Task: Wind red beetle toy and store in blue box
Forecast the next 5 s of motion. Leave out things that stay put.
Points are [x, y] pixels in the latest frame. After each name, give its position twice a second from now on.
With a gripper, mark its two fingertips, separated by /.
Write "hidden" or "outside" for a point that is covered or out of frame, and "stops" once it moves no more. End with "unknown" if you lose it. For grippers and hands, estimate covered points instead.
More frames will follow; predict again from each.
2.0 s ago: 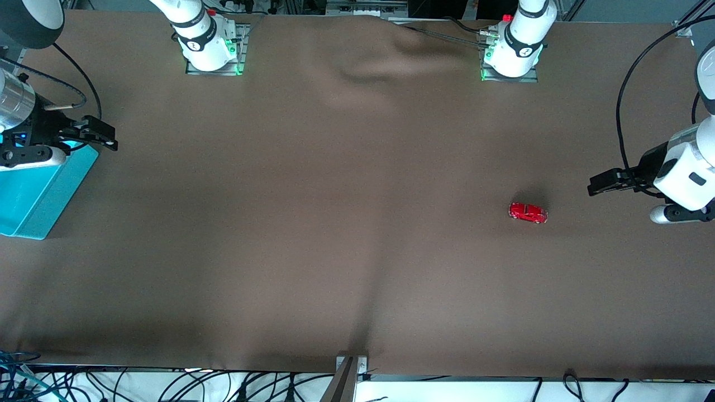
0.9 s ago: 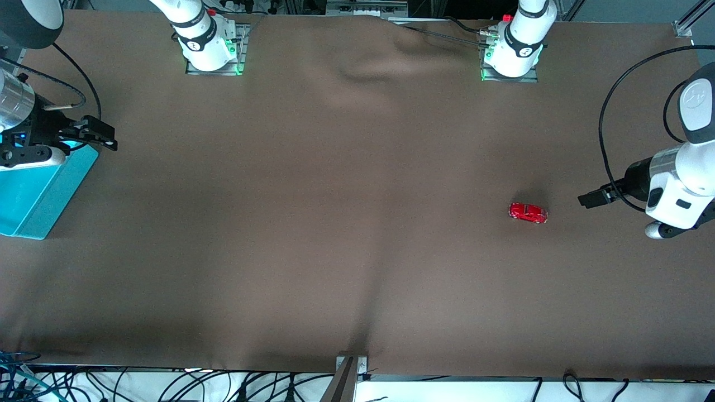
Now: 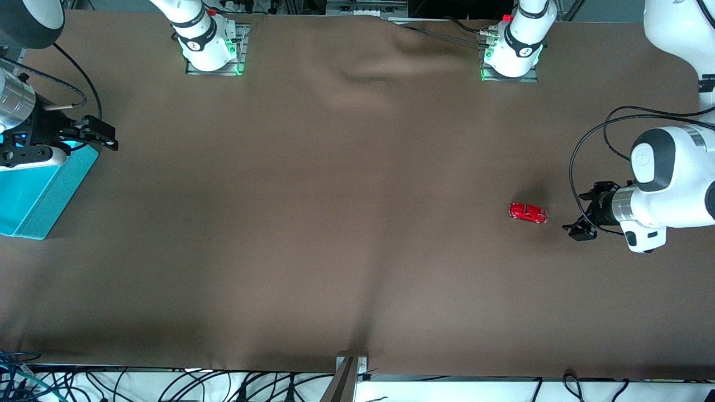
red beetle toy car: [528, 212] [528, 212] [528, 212] [528, 212] [528, 214] [517, 216] [496, 216] [479, 216] [474, 218] [479, 220] [494, 221]
right gripper: [569, 234]/[579, 201] [554, 238]/[560, 202] [542, 236]/[545, 201] [535, 235]/[538, 202] [530, 231]/[535, 204] [521, 227]/[525, 207] [499, 227]/[503, 207] [482, 226]/[486, 206] [477, 228]/[480, 207] [481, 230]/[485, 210] [496, 231]/[499, 211]

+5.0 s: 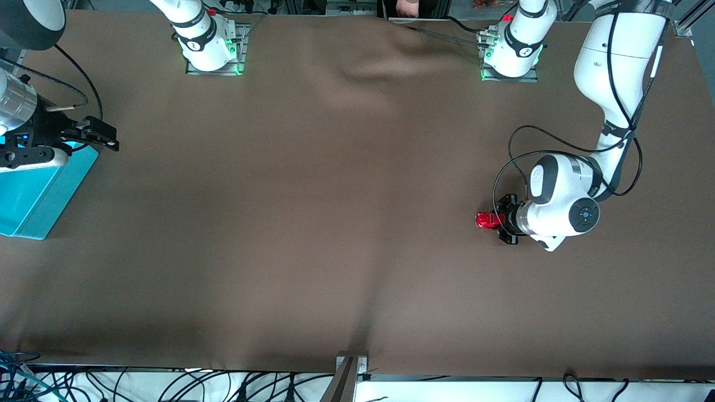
red beetle toy car: [494, 221] [511, 222] [518, 222] [518, 222] [520, 222] [498, 220] [413, 209] [289, 194] [190, 184] [131, 178] [112, 178]
right gripper: [496, 231]/[499, 211] [514, 232]/[517, 212] [522, 232]/[525, 212] [522, 232]/[525, 212] [523, 232]/[526, 212] [524, 235]/[526, 209] [528, 241]/[531, 210] [540, 245]/[540, 223] [559, 240]/[554, 232] [579, 230]/[576, 224] [589, 223]/[592, 213]

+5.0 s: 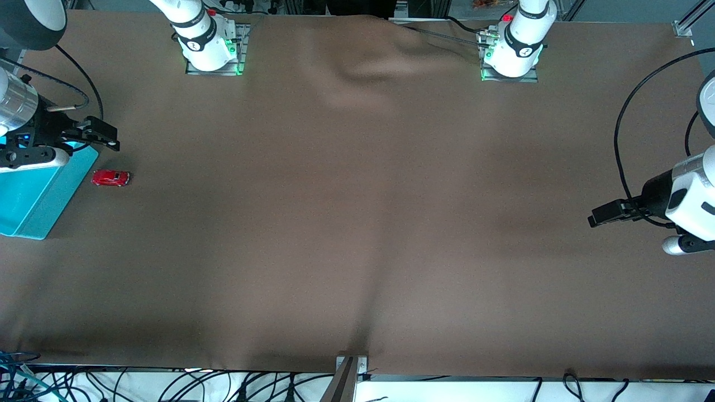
left gripper: [118, 148]/[115, 137] [118, 148]/[115, 137] [124, 147]/[122, 136] [120, 148]/[118, 137] [116, 149]/[114, 138] [111, 153]/[107, 144] [96, 159]/[94, 153] [93, 168]/[90, 164] [93, 177]/[93, 171] [90, 182]/[94, 172] [95, 185]/[98, 171]
right gripper: [589, 223]/[592, 213] [601, 219]/[604, 207] [608, 213]/[611, 200] [600, 211]/[603, 197] [594, 210]/[598, 197] [594, 210]/[598, 197] [598, 208]/[601, 194] [603, 203]/[607, 188] stops

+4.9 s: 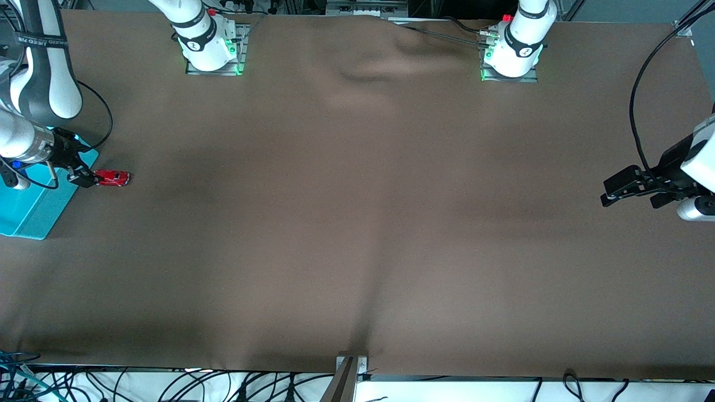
red beetle toy car: [112, 178] [112, 178] [112, 178] [112, 178] [112, 178] [112, 178] [112, 178] [112, 178] [120, 181] stops
left gripper: [94, 184]/[97, 173] [97, 188]/[99, 161] [92, 190]/[97, 158] [96, 193]/[101, 160] [100, 193]/[104, 162] [105, 192]/[109, 163] [109, 189]/[113, 167] [111, 186]/[115, 170] [119, 190]/[123, 173] [123, 194]/[128, 177] [124, 192]/[125, 176]

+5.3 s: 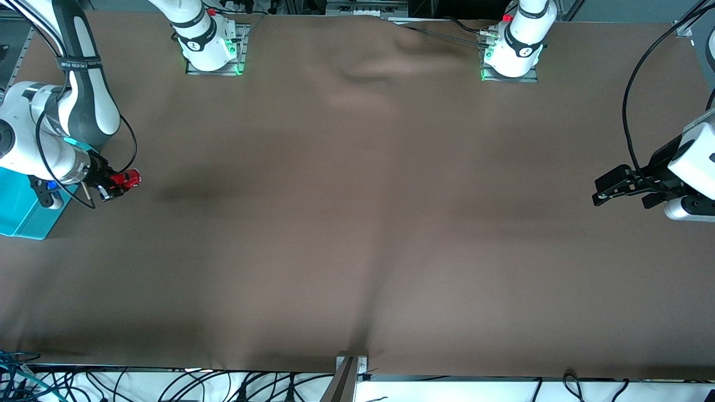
red beetle toy car: [124, 181] [115, 172] [99, 166] [74, 159] [42, 152] [20, 154] [6, 157] [7, 154] [10, 152] [12, 156] [19, 159]
left gripper: [124, 191]/[123, 174] [120, 180]/[115, 167] [107, 171]/[101, 162] [84, 162]/[77, 156] [55, 152]/[47, 146] [32, 152]/[25, 147] [17, 155]/[9, 151] [18, 152]/[10, 147] [20, 150]/[12, 145] [22, 154]/[15, 150] [27, 156]/[19, 152]

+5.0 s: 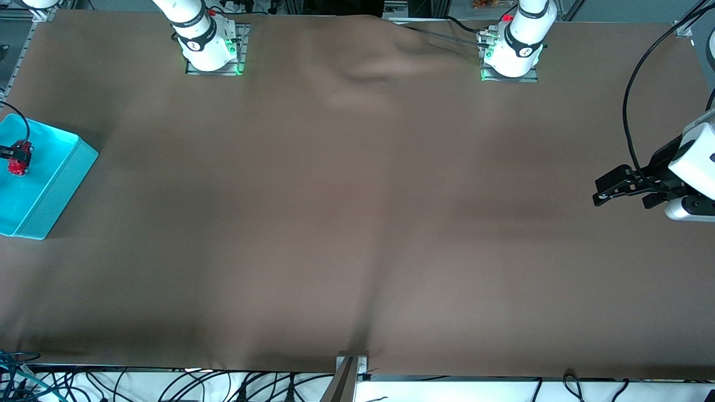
red beetle toy car: [19, 159] [34, 164] stops

